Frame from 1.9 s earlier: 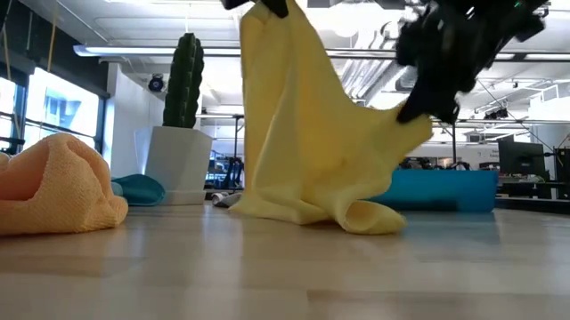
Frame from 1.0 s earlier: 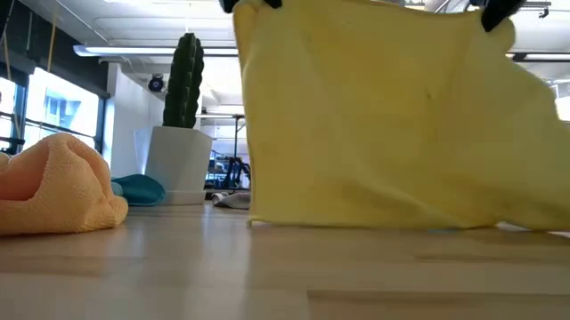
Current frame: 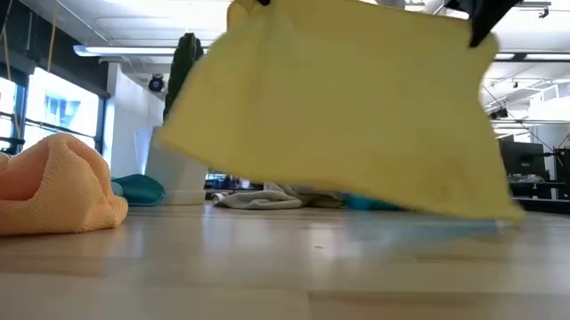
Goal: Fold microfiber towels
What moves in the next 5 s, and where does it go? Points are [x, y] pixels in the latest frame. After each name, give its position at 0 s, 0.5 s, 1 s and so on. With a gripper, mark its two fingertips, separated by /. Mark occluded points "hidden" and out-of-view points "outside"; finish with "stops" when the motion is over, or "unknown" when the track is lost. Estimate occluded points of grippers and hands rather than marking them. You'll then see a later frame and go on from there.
yellow microfiber towel: [347, 105] [360, 93] [365, 127] [356, 152] [355, 172] [353, 186] [352, 198] [352, 201] [352, 204] [353, 208] [356, 213]
robot's left gripper: [265, 2]/[265, 2] outside [231, 57]/[231, 57] [205, 73]/[205, 73] [238, 111]/[238, 111] [257, 125]/[257, 125] [252, 146]/[252, 146] [244, 158]/[245, 158] [239, 162]/[239, 162] [239, 160]/[243, 162] [226, 156]/[232, 161]
robot's right gripper: [470, 48]/[470, 48] [486, 47]/[486, 47] [563, 91]/[563, 91] outside [523, 143]/[523, 143] [477, 155]/[477, 155] [471, 192]/[471, 192] [470, 202]/[470, 202] [472, 202]/[465, 200] [477, 195]/[465, 191] [471, 195]/[461, 193]

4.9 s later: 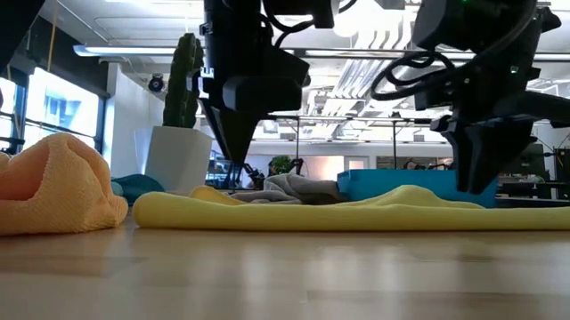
yellow microfiber towel: [356, 213] [356, 213] [356, 213] [356, 214] [356, 214] [363, 215] [363, 215] [379, 215] [398, 216] [405, 216] [405, 216]
robot's left gripper: [228, 155]/[234, 161] [234, 172]/[238, 176] [221, 172]/[223, 175] [205, 195]/[204, 202] [166, 207]/[162, 216] [149, 187]/[144, 194] [208, 103]/[205, 101] [182, 62]/[174, 55] [172, 62]/[163, 55] [138, 48]/[125, 38] outside
robot's right gripper: [471, 194]/[462, 192] [482, 216]/[474, 213] [492, 225]/[483, 220] [491, 225]/[483, 221] [492, 226]/[483, 221] [493, 215]/[484, 211] [513, 201]/[510, 200] [558, 224]/[555, 219] [533, 189]/[532, 185] [397, 120]/[396, 135] [323, 100]/[315, 117]

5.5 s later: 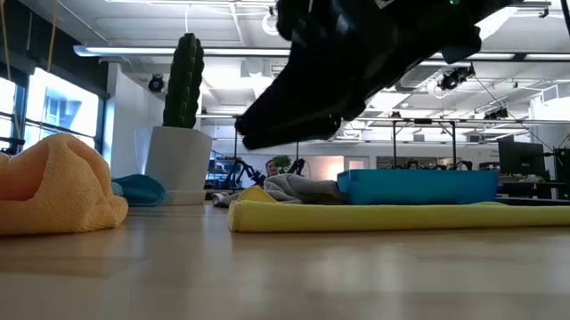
yellow microfiber towel: [405, 216] [405, 216] [406, 216] [409, 212] [413, 203] [416, 194] [428, 189] [452, 190] [476, 191] [483, 200] [485, 210]
robot's right gripper: [240, 131]/[246, 146] [249, 192]/[255, 194] [256, 225]/[260, 223] [277, 234]/[278, 234] [270, 169]/[271, 169] [335, 143]/[335, 143] [417, 140]/[417, 140] [478, 134]/[478, 134] [502, 136]/[502, 136] [520, 146]/[528, 137] [509, 151]/[515, 141]

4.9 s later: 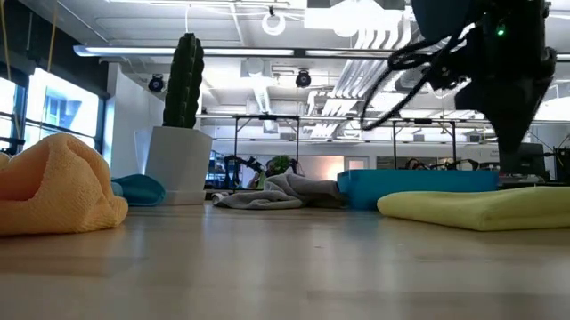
yellow microfiber towel: [485, 210] [485, 210] [485, 210] [483, 211] [477, 210] [472, 209] [465, 191] [459, 174] [432, 144] [405, 132] [401, 160]
robot's right gripper: [513, 152]/[520, 142] [506, 141]/[501, 138] outside/[556, 199] [568, 238]/[544, 226] [522, 221]/[504, 210] [503, 235]/[488, 223] [492, 236]/[491, 235] [463, 173]/[463, 173] [427, 96]/[427, 96] [398, 97]/[398, 97] [394, 142]/[394, 142]

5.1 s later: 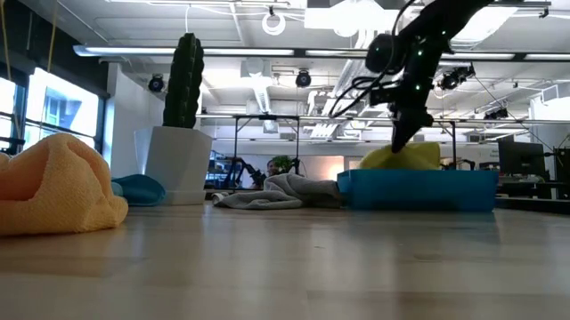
yellow microfiber towel: [401, 165] [405, 174] [420, 175] [424, 176] [427, 177] [427, 177] [427, 177] [424, 177] [419, 177] [419, 177] hidden
gray microfiber towel: [281, 193] [281, 193] [281, 193] [281, 193] [281, 193] [281, 193] [281, 193] [279, 194] [275, 195] [313, 191] [379, 194]
robot's right gripper: [395, 152]/[395, 152] [400, 173]/[400, 173] [413, 175]/[413, 175] [425, 169]/[420, 169] [409, 119]/[407, 122] [359, 75]/[356, 81] [314, 151]/[319, 150] [312, 190]/[319, 187] [306, 199]/[306, 199] [351, 179]/[351, 179] [403, 182]/[403, 182]

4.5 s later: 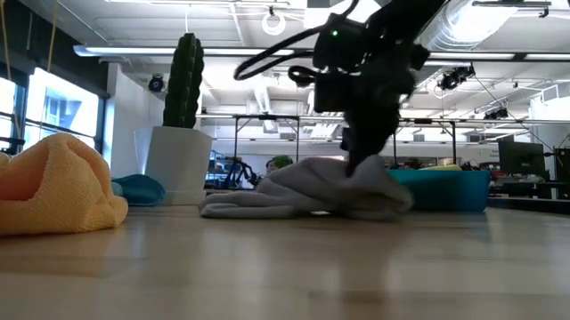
gray microfiber towel: [313, 191] [379, 194] [320, 182] [322, 186] [322, 186] [322, 186] [321, 186] [315, 185] [320, 185] [355, 199] [427, 222]
robot's right gripper: [351, 179]/[351, 179] [403, 182]/[403, 182] [329, 116]/[323, 130] [399, 107]/[387, 115] [468, 128]/[442, 138] [435, 178]/[412, 180] [423, 237]/[396, 230] [420, 260]/[412, 259] [457, 273]/[457, 273] [539, 284]/[538, 284] outside

